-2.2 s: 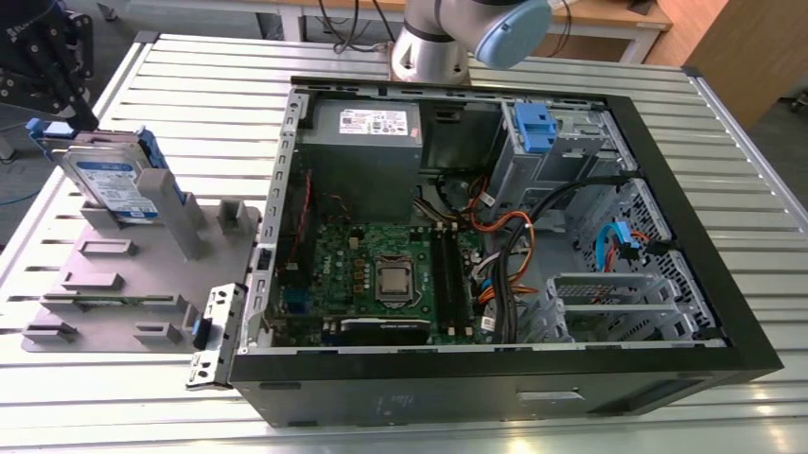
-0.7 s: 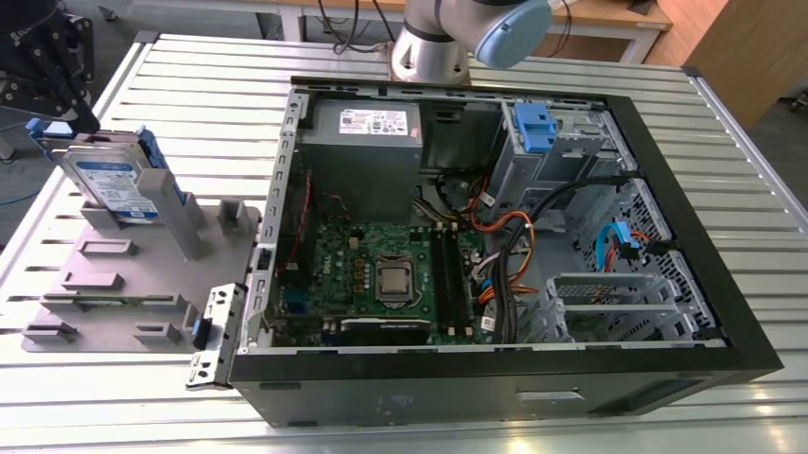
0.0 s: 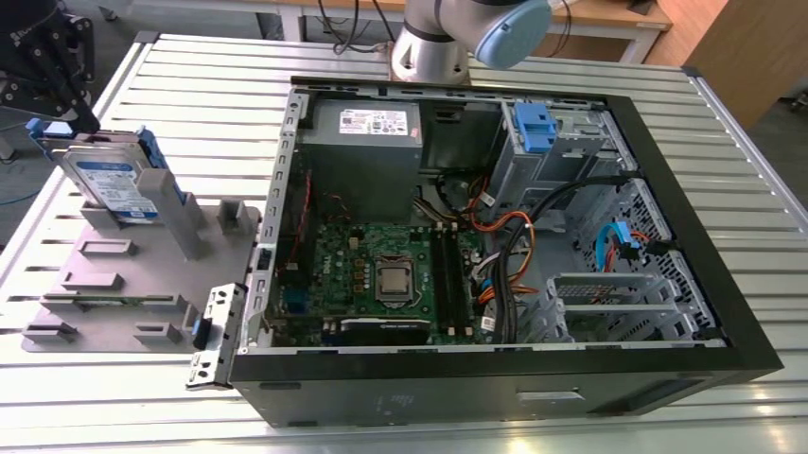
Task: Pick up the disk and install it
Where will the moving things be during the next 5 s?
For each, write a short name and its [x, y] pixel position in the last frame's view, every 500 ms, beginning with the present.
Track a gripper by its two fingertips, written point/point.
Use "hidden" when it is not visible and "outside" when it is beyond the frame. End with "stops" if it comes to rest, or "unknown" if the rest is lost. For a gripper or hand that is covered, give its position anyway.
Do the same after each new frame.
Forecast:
black two-finger gripper: [92, 131]/[96, 127] [87, 137]/[100, 123] [82, 143]/[104, 117] [79, 146]/[105, 113] [79, 148]/[106, 113] [79, 148]/[107, 113] [79, 149]/[107, 113] [81, 150]/[109, 115] stops

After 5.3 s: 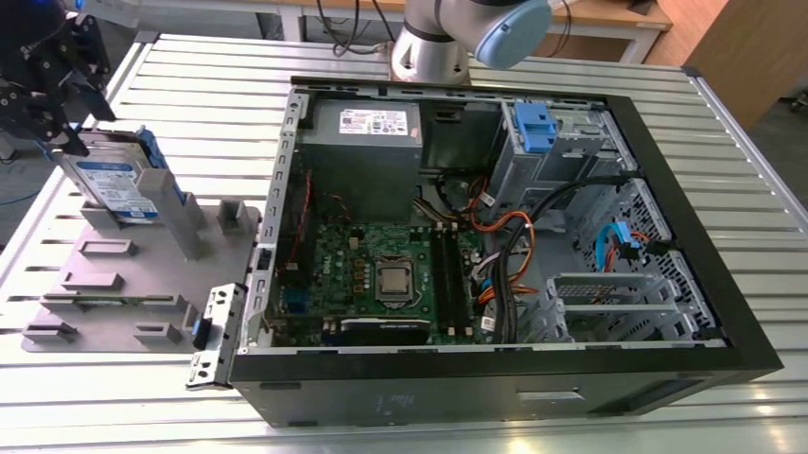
black two-finger gripper: [85, 155]/[112, 121] [86, 158]/[114, 122] [89, 161]/[116, 128] [92, 165]/[119, 132] [95, 168]/[121, 136] [96, 169]/[122, 138] stops

